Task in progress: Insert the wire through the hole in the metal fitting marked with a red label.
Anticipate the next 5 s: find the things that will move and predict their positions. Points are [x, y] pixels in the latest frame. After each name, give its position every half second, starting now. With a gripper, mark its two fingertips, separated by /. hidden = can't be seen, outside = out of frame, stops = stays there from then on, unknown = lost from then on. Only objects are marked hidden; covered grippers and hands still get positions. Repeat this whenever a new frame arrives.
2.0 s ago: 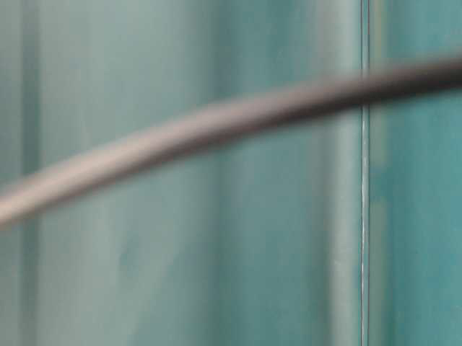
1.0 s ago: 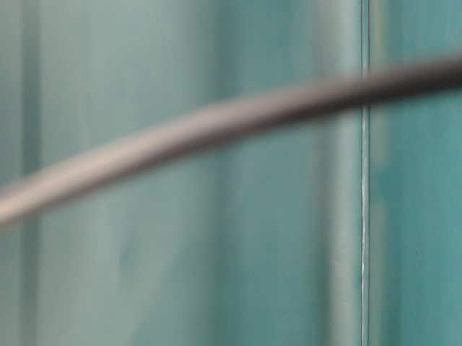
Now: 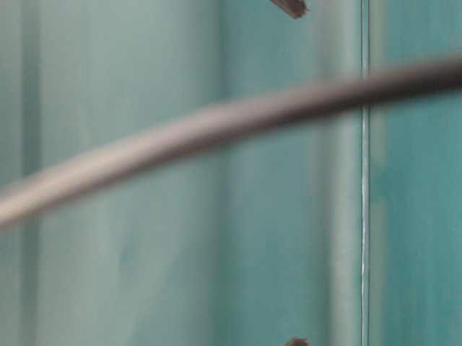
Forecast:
right gripper: [300, 14]/[312, 0] [353, 33]/[369, 12] [405, 55]/[426, 32] [449, 70]/[457, 48] [461, 67]/[461, 46] [461, 69]/[461, 48] [461, 65]/[461, 56] [461, 62]/[461, 56] [461, 59]/[461, 56] [457, 63]/[461, 59] [378, 38]/[384, 32]
left gripper: [297, 340]/[304, 343] [328, 340]/[336, 343] [340, 338]/[348, 342] [341, 338]/[349, 342] [341, 338]/[349, 342] [342, 339]/[351, 342] [343, 339]/[352, 342] [343, 339]/[352, 342] [344, 340]/[353, 343] [340, 343]/[348, 345] [323, 340]/[332, 343]

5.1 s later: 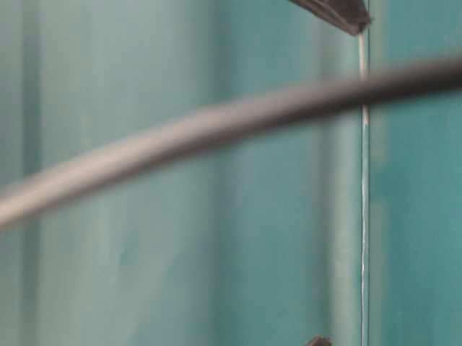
thin silver wire: [363, 76] [359, 48] hidden hidden hidden hidden hidden hidden hidden hidden hidden
right gripper: [359, 32]/[366, 26] [357, 5]/[363, 1] outside outside outside outside outside outside outside outside outside

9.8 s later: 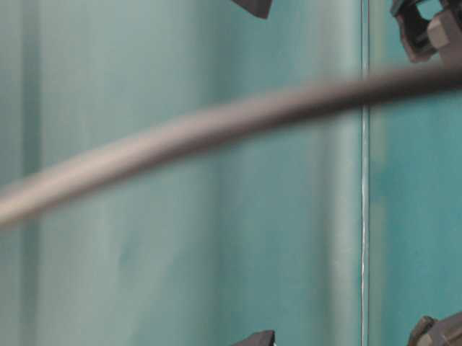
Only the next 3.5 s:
right gripper: outside outside outside [461, 90]/[461, 78] [461, 90]/[461, 78] [461, 90]/[461, 78] [461, 90]/[461, 78] [413, 86]/[461, 75]

